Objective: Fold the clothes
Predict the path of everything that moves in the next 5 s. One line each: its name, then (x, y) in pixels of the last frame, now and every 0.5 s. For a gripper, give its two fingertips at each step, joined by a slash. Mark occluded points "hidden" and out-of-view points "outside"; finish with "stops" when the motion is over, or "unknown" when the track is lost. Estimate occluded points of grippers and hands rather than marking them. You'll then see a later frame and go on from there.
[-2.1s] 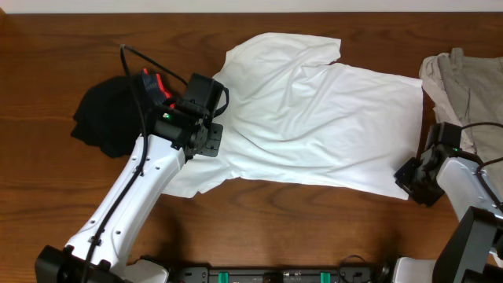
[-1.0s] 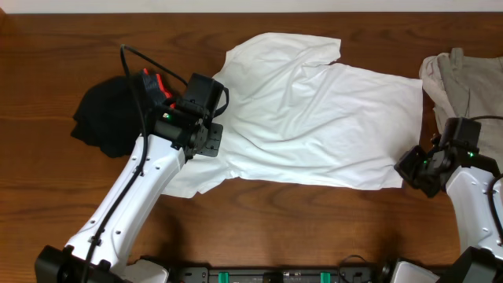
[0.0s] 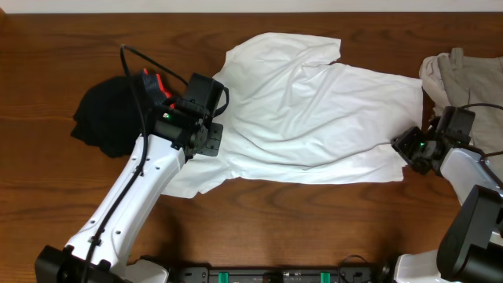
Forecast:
robot's left gripper: (191, 135)/(209, 139) (190, 133)/(211, 138) (190, 132)/(212, 137) (190, 132)/(212, 137) (187, 139)/(210, 144) (191, 143)/(216, 149) (196, 147)/(220, 153) (197, 146)/(221, 152) (196, 148)/(221, 153) (180, 185)/(209, 184) (187, 202)/(212, 197)
robot's right gripper: (391, 141)/(401, 153) (393, 167)/(400, 175) (394, 175)/(394, 175) (402, 197)/(402, 197) (407, 196)/(425, 214) (419, 181)/(420, 181) (402, 169)/(402, 169) (410, 133)/(410, 133) (409, 119)/(415, 130) (420, 126)/(436, 141) (419, 135)/(435, 149)

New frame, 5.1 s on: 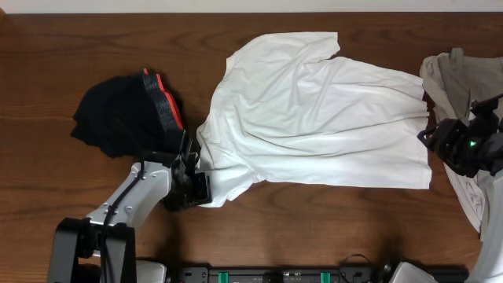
white t-shirt: (306, 121) (303, 126) (302, 127) (300, 128) (300, 128) (300, 128) (300, 128) (301, 129) (307, 135) (317, 141) (321, 129)
robot's left gripper: (192, 204)/(212, 200) (200, 227)/(201, 227) (201, 228)/(201, 228) (202, 222)/(203, 221) (202, 222)/(203, 221) (202, 222)/(202, 221) (202, 222)/(202, 221) (202, 222)/(203, 221) (211, 238)/(212, 238) (214, 218)/(214, 218) (226, 149)/(227, 149)
robot's right gripper: (419, 135)/(434, 149) (424, 149)/(442, 164) (408, 183)/(431, 205) (414, 189)/(425, 207) (419, 194)/(419, 194) (419, 187)/(429, 203) (418, 189)/(426, 202) (420, 192)/(420, 192) (470, 177)/(470, 177) (473, 176)/(473, 176) (462, 151)/(462, 151)

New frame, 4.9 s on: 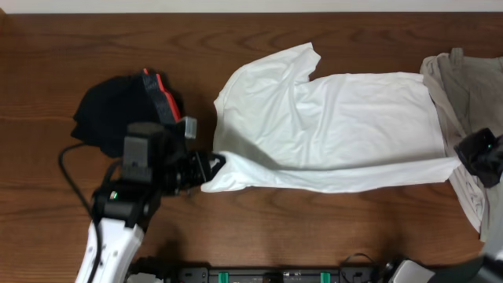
white t-shirt: (321, 130) (321, 127) (321, 127) (321, 127) (321, 127) (314, 129) (305, 131) (304, 131) (303, 131) (300, 136) (300, 136)
robot's left gripper: (224, 158)/(225, 158) (233, 124)/(234, 124) (212, 133)/(238, 123) (200, 176)/(227, 169) (200, 170)/(216, 169) (203, 177)/(204, 177) (183, 159)/(184, 159) (182, 162)/(183, 162) (174, 166)/(174, 166) (159, 167)/(179, 164) (189, 132)/(194, 131)
robot's right gripper: (464, 155)/(464, 155) (457, 141)/(457, 141) (454, 128)/(465, 149) (431, 148)/(443, 168) (421, 150)/(435, 168) (426, 153)/(440, 170) (412, 174)/(426, 189) (414, 191)/(414, 192) (428, 189)/(428, 189) (430, 178)/(442, 191) (421, 133)/(434, 146)

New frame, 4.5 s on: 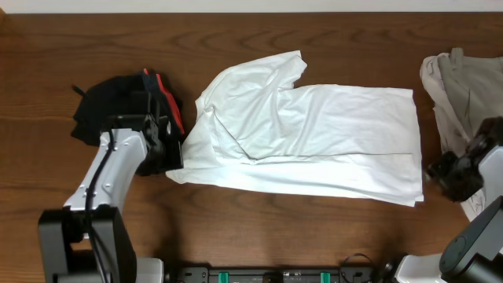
robot's left gripper: (159, 167)/(179, 164) (189, 132)/(194, 131) (210, 152)/(224, 152) (226, 154)/(227, 154) (246, 134)/(257, 134) (242, 125)/(253, 125) (224, 150)/(225, 150) (239, 134)/(240, 134) (253, 138)/(257, 139) (218, 62)/(242, 67) (225, 97)/(247, 99)
robot's right gripper: (430, 178)/(442, 191) (421, 133)/(434, 146) (415, 137)/(429, 149) (416, 138)/(429, 150) (416, 138)/(429, 150) (416, 138)/(429, 150) (415, 138)/(429, 151) (416, 139)/(429, 151) (416, 138)/(429, 150) (405, 127)/(422, 140) (406, 86)/(425, 97)

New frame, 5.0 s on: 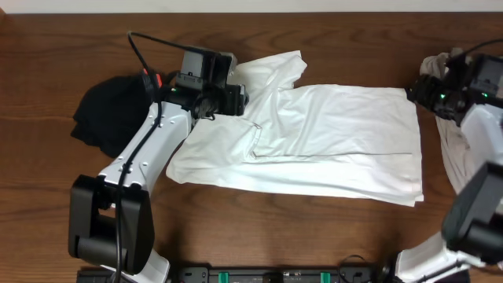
robot's left gripper: (225, 97)/(247, 99) (226, 90)/(251, 93) (223, 110)/(247, 111) (222, 112)/(248, 113) (219, 122)/(246, 123) (216, 126)/(243, 127) (164, 108)/(193, 103) (159, 112)/(189, 106) stops
robot's right gripper: (406, 86)/(425, 97) (393, 70)/(408, 81) (308, 58)/(324, 62) (303, 61)/(321, 67) (292, 66)/(306, 72) (295, 63)/(295, 63) (286, 60)/(286, 60) (256, 117)/(256, 117) (263, 95)/(273, 89) (287, 107)/(300, 106) (280, 118)/(286, 117)

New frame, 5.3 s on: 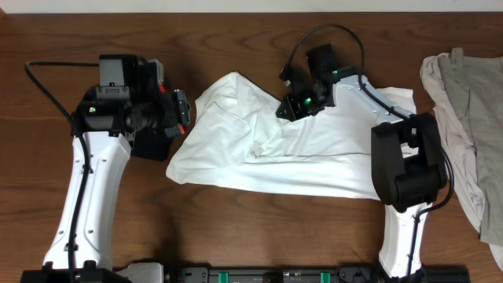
white t-shirt: (300, 141) (301, 143) (301, 145) (301, 145) (301, 145) (303, 145) (300, 148) (299, 149) stops
robot's left gripper: (159, 112)/(189, 106) (157, 111)/(188, 106) (151, 115)/(182, 110) (171, 136)/(200, 132) (205, 161)/(224, 159) (217, 161)/(225, 160) (203, 169)/(220, 166) (217, 166)/(226, 165) (218, 153)/(219, 153) (192, 128)/(192, 128) (192, 127)/(192, 127)
robot's right gripper: (277, 114)/(279, 114) (251, 112)/(251, 112) (210, 154)/(215, 144) (284, 90)/(303, 83) (356, 89)/(376, 94) (360, 90)/(381, 96) (361, 92)/(382, 98) (361, 92)/(381, 98) (367, 92)/(387, 98) (400, 78)/(423, 86) (390, 100)/(410, 109)

